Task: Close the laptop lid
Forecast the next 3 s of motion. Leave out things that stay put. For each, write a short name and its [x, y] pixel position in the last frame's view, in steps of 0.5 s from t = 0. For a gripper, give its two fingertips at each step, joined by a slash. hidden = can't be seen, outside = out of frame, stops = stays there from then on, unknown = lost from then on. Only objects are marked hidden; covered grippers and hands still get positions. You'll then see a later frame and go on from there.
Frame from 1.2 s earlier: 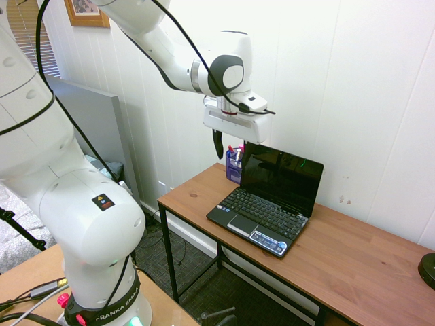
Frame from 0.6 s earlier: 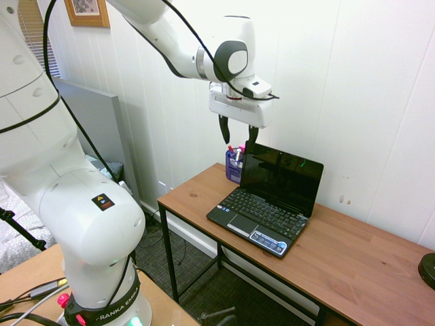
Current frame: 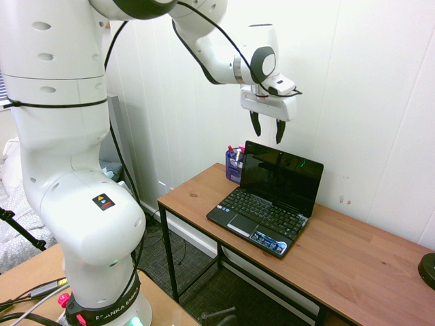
black laptop lid: [280, 177] [280, 177] [280, 177] [280, 177] [279, 177] [275, 183] [268, 192]
gripper: [277, 141]/[259, 133] [290, 149]/[274, 142] [290, 152]/[276, 145] [288, 151]/[280, 147] [283, 155]/[282, 154] [273, 160]/[273, 160] [254, 185]/[254, 185]

